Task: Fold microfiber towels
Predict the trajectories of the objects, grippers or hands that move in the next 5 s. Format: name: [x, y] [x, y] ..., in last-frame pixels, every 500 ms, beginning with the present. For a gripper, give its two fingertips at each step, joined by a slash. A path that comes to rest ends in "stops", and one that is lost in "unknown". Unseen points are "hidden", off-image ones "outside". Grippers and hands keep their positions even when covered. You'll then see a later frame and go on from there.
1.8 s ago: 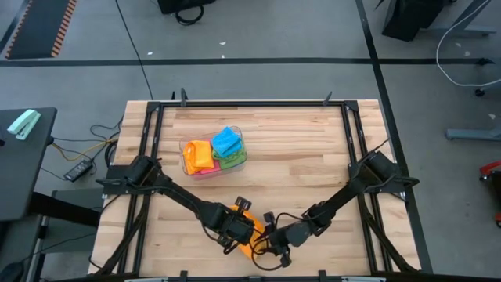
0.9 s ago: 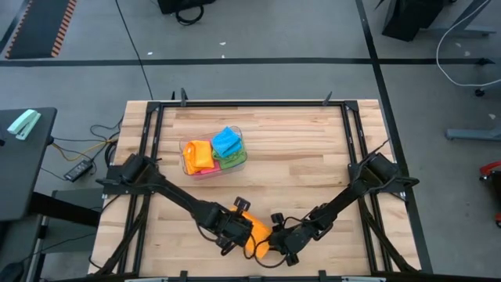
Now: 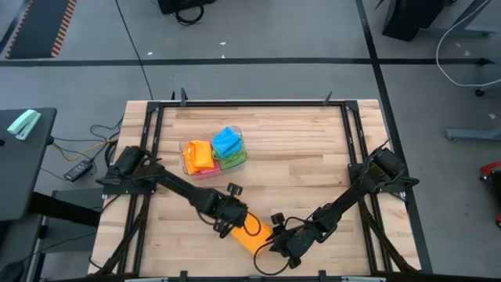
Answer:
orange microfiber towel: [249, 232] [249, 231] [248, 230] [247, 230] [247, 230] [247, 230] [248, 229] [251, 226] [261, 230] [276, 248] [276, 247]
robot's left gripper: [237, 208]/[236, 212] [238, 213]/[236, 216] [233, 214]/[232, 216] [233, 216]/[232, 217] [229, 218]/[229, 220] [229, 221]/[228, 222] [230, 221]/[229, 223] [226, 228]/[226, 230] stops
robot's right gripper: [269, 249]/[266, 240] [267, 251]/[263, 242] [264, 252]/[258, 241] [263, 257]/[257, 246] [265, 255]/[258, 246] [262, 247]/[255, 239] [261, 245]/[259, 243] [268, 243]/[268, 242] [277, 251]/[277, 251] [291, 269]/[291, 268] [282, 259]/[282, 259]

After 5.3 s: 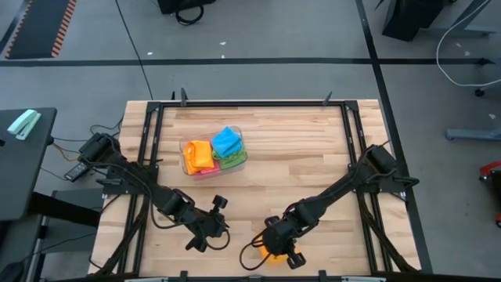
orange microfiber towel: [276, 247] [275, 249] [271, 246] [271, 245] [272, 244] [270, 243] [268, 238] stops
robot's right gripper: [277, 256]/[277, 255] [270, 253]/[269, 252] [266, 247]/[266, 246] [267, 247]/[264, 239] [267, 241]/[265, 233] [269, 261]/[264, 254] [265, 245]/[263, 240] [263, 237]/[261, 232] [261, 237]/[259, 232] [256, 237]/[255, 233] [259, 232]/[258, 229]

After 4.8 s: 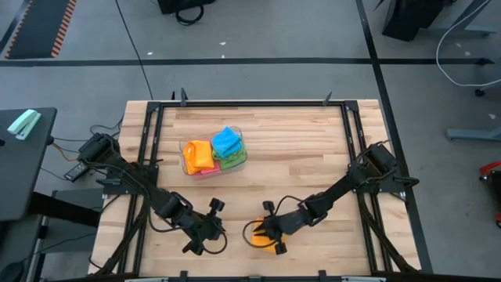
orange microfiber towel: [268, 235] [266, 235] [267, 237] [268, 237] [268, 237] [267, 237] [266, 236] [263, 225] [262, 218] [261, 211] [259, 207]
robot's left gripper: [225, 231]/[225, 233] [225, 231]/[225, 233] [225, 231]/[224, 233] [226, 230]/[225, 233] [226, 230]/[225, 233] [225, 230]/[224, 232] [221, 231]/[220, 233] [233, 222]/[232, 228] [251, 202]/[249, 221] [259, 202]/[255, 222] [260, 191]/[260, 210]
robot's right gripper: [254, 236]/[253, 233] [258, 233]/[257, 230] [256, 234]/[255, 231] [263, 238]/[261, 228] [266, 236]/[265, 220] [268, 238]/[268, 225] [268, 234]/[268, 233] [265, 221]/[265, 220] [268, 213]/[268, 212] [265, 209]/[265, 208] [263, 204]/[263, 203]

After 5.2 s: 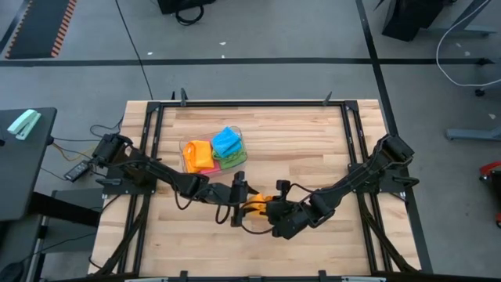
orange microfiber towel: [259, 206] [258, 208] [237, 193] [219, 173] [206, 155] [200, 153] [198, 148] [197, 147] [196, 148] stops
robot's left gripper: [261, 194]/[260, 209] [261, 200]/[261, 202] [248, 186]/[248, 187] [219, 165]/[219, 166] [210, 151]/[211, 152] [209, 150]/[210, 151] [210, 144]/[210, 145] [209, 139]/[209, 140] [204, 138]/[204, 139] [203, 150]/[203, 151] [202, 152]/[202, 157]
robot's right gripper: [263, 204]/[263, 203] [263, 207]/[263, 202] [278, 209]/[279, 193] stops

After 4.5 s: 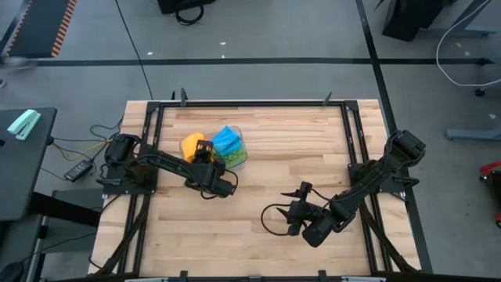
robot's left gripper: [203, 150]/[203, 151] [202, 152]/[202, 157] [207, 157]/[208, 166] [207, 157]/[208, 169] [212, 154]/[214, 162] [217, 168]/[217, 172] [206, 166]/[206, 166] [196, 162]/[196, 163] [186, 150]/[186, 152] [193, 154]/[193, 156] [197, 152]/[198, 154]
robot's right gripper: [277, 208]/[281, 194] [277, 208]/[281, 194] [277, 208]/[281, 194] [277, 208]/[281, 194] [278, 210]/[282, 196] [269, 213]/[268, 202] [279, 195]/[276, 186] [300, 174]/[298, 165] [304, 162]/[304, 152] [306, 164]/[305, 154] [308, 166]/[307, 157]

